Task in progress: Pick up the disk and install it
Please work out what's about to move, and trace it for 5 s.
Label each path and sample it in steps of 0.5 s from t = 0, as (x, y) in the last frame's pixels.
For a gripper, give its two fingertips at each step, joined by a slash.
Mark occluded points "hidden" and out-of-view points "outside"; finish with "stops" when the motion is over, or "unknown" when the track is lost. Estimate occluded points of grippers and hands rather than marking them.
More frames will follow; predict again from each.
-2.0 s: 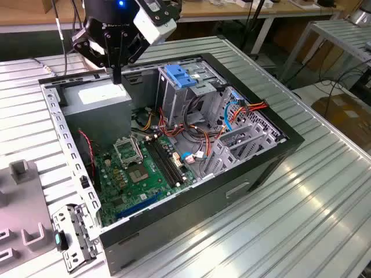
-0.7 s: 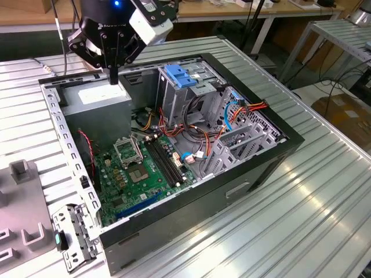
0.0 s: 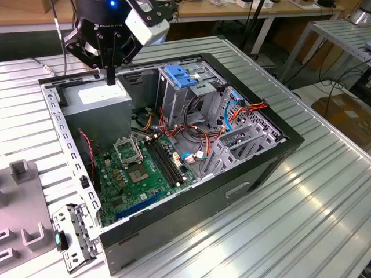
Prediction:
gripper: (112, 83)/(111, 83) (110, 83)/(109, 83) (108, 84)/(107, 84) (105, 84)/(105, 84) (103, 85)/(103, 85) (101, 85)/(100, 85) (98, 86)/(98, 86) (93, 87)/(92, 87) (86, 88)/(86, 88) (80, 89)/(80, 89) (75, 90)/(74, 90)

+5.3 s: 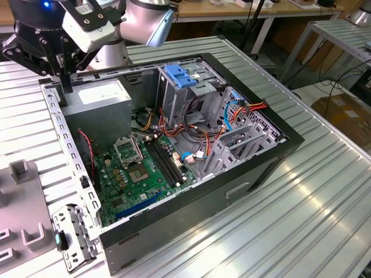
gripper: (70, 91)/(70, 91) (64, 91)/(63, 91) (58, 92)/(58, 92) (53, 92)/(52, 92) (45, 93)/(45, 93) (38, 94)/(37, 94) (26, 95)/(25, 95) (16, 97)/(16, 97) (7, 98)/(7, 98) outside outside

